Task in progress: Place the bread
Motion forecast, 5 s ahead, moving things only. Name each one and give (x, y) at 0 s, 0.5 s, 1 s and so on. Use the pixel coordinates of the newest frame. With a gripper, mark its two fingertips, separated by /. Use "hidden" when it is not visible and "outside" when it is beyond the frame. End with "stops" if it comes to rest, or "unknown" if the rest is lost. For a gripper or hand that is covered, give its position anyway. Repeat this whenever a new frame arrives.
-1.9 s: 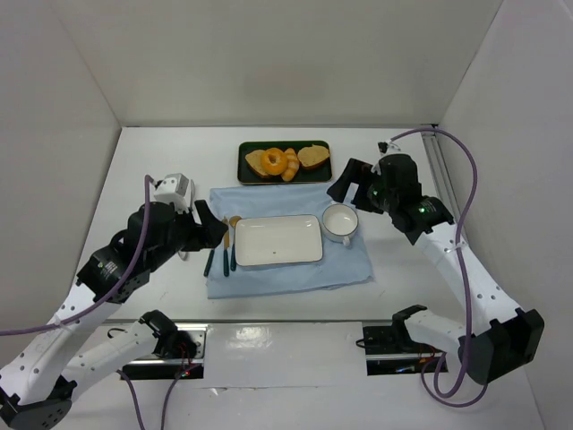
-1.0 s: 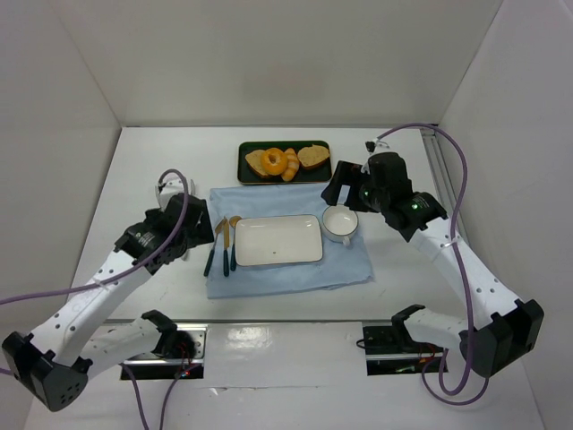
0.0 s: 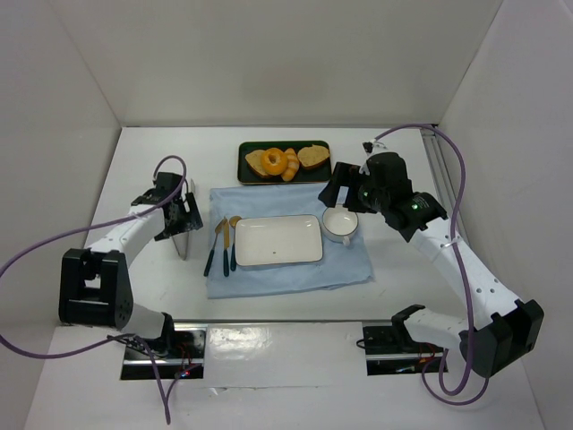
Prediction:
metal tongs: (180, 218) (180, 218) (180, 218) (182, 215) (190, 179) (236, 168) (244, 165) (248, 161) (244, 165) (243, 169) (247, 172)
robot's left gripper: (169, 236)/(195, 227) (165, 240)/(191, 232) (169, 231)/(193, 223) (177, 223)/(193, 218) (181, 189)/(197, 183) (228, 171)/(244, 169) (238, 178)/(253, 176) (239, 167)/(253, 165) (231, 168)/(248, 166) (233, 176)/(249, 174) (236, 176)/(252, 174)

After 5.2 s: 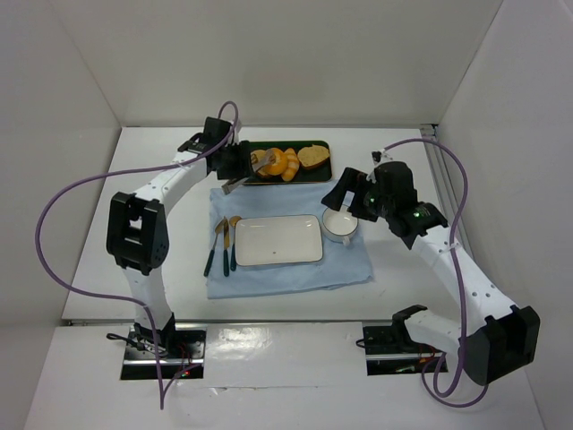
metal tongs: (249, 173) (250, 173) (247, 174) (250, 210) (239, 242) (242, 246) (241, 239) (224, 228) (191, 224) (185, 221) (183, 219)
orange bagel: (274, 161) (275, 161) (277, 161) (289, 196) (274, 232) (275, 240) stops
robot's left gripper: (239, 178)/(254, 176) (246, 178)/(254, 177) (241, 172)/(248, 171) (245, 213)/(253, 214) (236, 244)/(244, 246) (237, 248)/(248, 252) (227, 248)/(245, 253) (224, 223)/(243, 227) (181, 230)/(200, 227) (169, 225)/(187, 219) (174, 226)/(191, 221)
robot's right gripper: (323, 200)/(349, 208) (323, 201)/(348, 209) (324, 198)/(350, 206) (326, 168)/(354, 177) (325, 160)/(352, 169) (325, 158)/(351, 167) (322, 159)/(346, 169) (320, 162)/(344, 172) stops

